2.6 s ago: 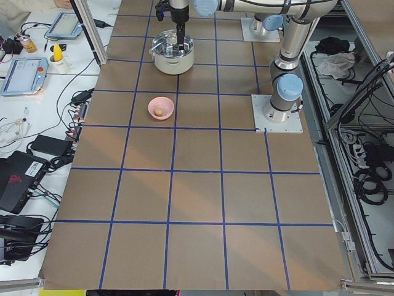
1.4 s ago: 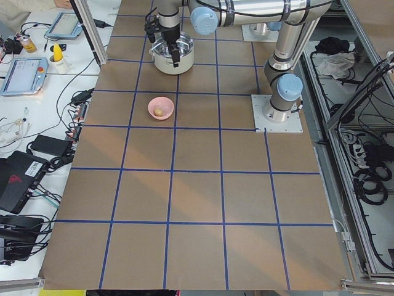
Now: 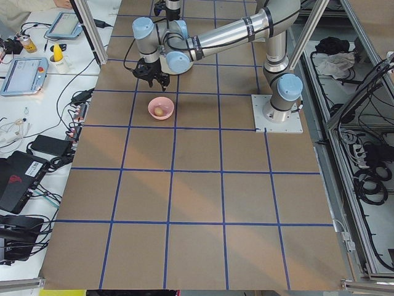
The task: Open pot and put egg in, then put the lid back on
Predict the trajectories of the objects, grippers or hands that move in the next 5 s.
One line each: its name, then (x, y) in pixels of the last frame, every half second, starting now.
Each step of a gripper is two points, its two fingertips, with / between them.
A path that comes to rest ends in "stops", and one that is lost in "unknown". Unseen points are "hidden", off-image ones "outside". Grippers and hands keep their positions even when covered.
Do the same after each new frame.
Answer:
glass pot lid: (172, 43) (171, 34) (169, 24) (168, 15) (170, 6) (172, 0) stops
left gripper: (151, 87)/(164, 91) (152, 93)/(165, 96) (153, 99)/(166, 101) (154, 104)/(167, 107) (153, 106)/(167, 108) (151, 109)/(166, 110) (152, 109)/(166, 110) stops
right gripper: (173, 38)/(173, 35) (171, 29)/(171, 26) (169, 20)/(169, 17) (167, 12)/(167, 9) outside outside outside outside outside outside outside

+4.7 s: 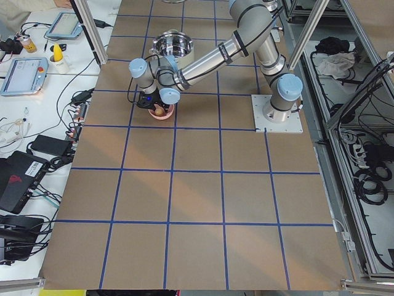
brown egg: (159, 112) (159, 111) (159, 111) (159, 109) (158, 89) (157, 70) (158, 55) (163, 52) (169, 48) (173, 46) (174, 46)
left gripper: (155, 112)/(166, 112) (155, 111)/(166, 111) (155, 110)/(165, 110) (155, 108)/(164, 108) (154, 88)/(163, 89) (153, 68)/(162, 69) (153, 53)/(162, 54) (158, 47)/(167, 47) (162, 41)/(171, 41) (164, 39)/(172, 38) (163, 44)/(166, 41)

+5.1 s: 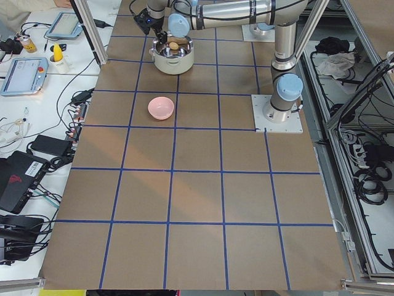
glass pot lid: hidden hidden hidden hidden (170, 1) (169, 19) (169, 34) (171, 41) stops
left gripper: (163, 44)/(166, 41) (158, 68)/(160, 63) (169, 64)/(169, 58) (176, 62)/(176, 55) (180, 60)/(181, 54) (179, 57)/(179, 51) (178, 55)/(178, 50) (176, 54)/(176, 49) stops
right gripper: outside outside outside outside outside outside (169, 31)/(169, 28) (171, 37)/(171, 34) stops

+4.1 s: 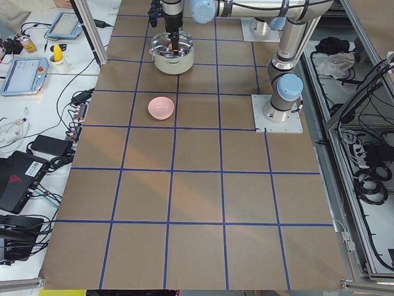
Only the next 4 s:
right gripper: (172, 39)/(172, 36) (172, 39)/(172, 36) (172, 39)/(172, 35) (172, 39)/(172, 34) (172, 30)/(172, 25) outside outside outside outside

